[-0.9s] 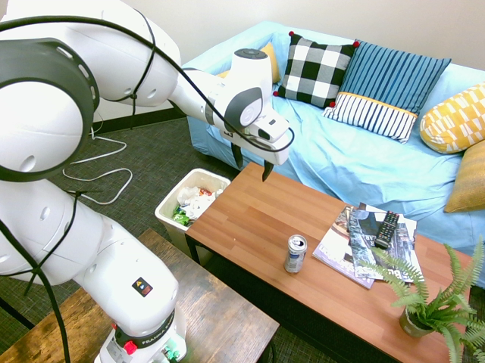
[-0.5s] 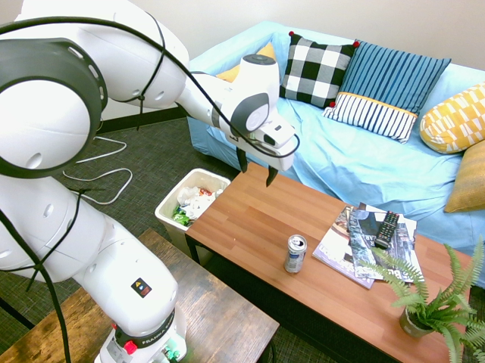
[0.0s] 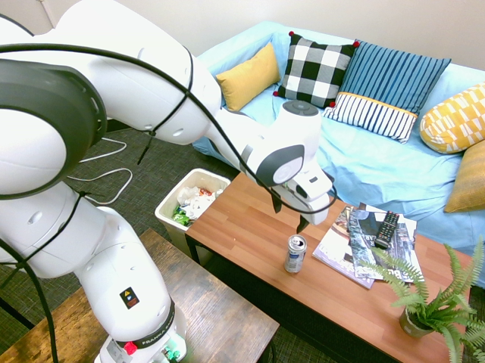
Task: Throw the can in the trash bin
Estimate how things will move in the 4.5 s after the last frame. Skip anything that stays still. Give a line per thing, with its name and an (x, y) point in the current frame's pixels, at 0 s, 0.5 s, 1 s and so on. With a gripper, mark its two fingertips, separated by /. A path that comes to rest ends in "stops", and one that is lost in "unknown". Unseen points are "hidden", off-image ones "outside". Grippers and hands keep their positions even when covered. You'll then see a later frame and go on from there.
silver and blue drink can: (296, 254) (296, 254) (296, 254) (296, 254) (294, 252) (293, 243) (235, 167) (188, 161) (174, 169) (175, 178)
gripper: (299, 229)/(280, 210) (301, 251)/(284, 231) (301, 256)/(285, 237) (301, 258)/(286, 240) (300, 256)/(287, 239) (296, 245)/(287, 235) (238, 159)/(228, 153) (179, 152)/(169, 149) (181, 168)/(173, 165) (177, 170)/(169, 166)

